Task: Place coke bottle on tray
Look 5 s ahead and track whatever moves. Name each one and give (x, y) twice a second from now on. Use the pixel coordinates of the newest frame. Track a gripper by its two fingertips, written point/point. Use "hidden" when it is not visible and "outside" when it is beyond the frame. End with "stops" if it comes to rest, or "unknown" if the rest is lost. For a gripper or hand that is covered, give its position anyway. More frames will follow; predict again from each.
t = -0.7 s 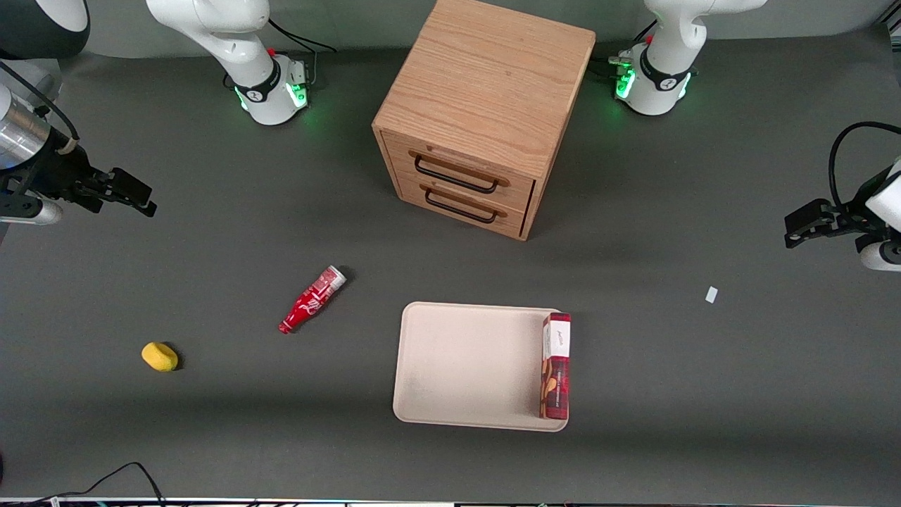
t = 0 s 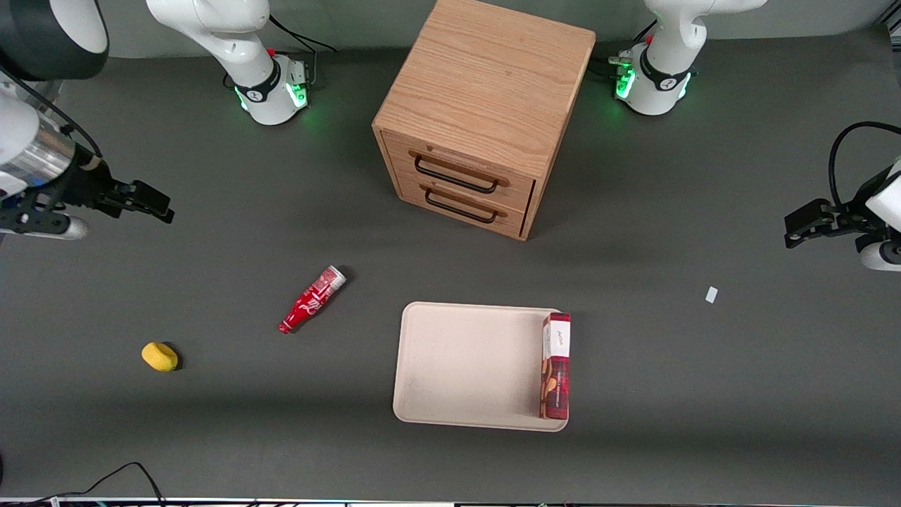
red coke bottle: (314, 297) (314, 297) (314, 297) (314, 297) (314, 297) (312, 301) (305, 313) (297, 327) (314, 343) (386, 344) (415, 343)
gripper: (122, 214)/(169, 218) (194, 249)/(235, 260) (270, 279)/(301, 301) (306, 284)/(330, 309) (307, 282)/(330, 307) (309, 286)/(328, 308) (313, 293)/(326, 308) (292, 318)/(308, 333) (295, 337)/(318, 347) (388, 336)/(413, 336) (404, 339)/(426, 337)

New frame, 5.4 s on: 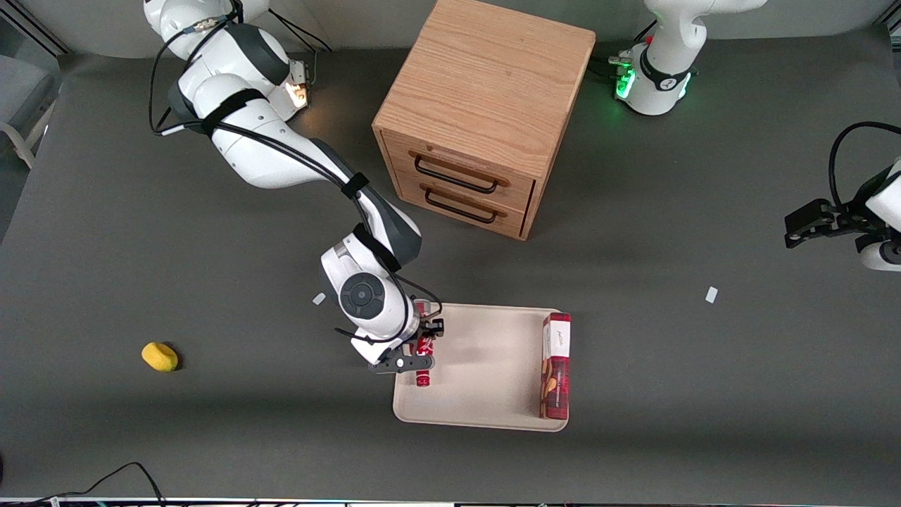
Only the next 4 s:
gripper: (411, 337)/(433, 336) (409, 343)/(430, 342) (403, 344)/(437, 342) (402, 344)/(439, 342) (390, 356)/(430, 355) (311, 348)/(357, 349) (201, 304)/(250, 305) (163, 248)/(211, 248) (149, 229)/(197, 227)

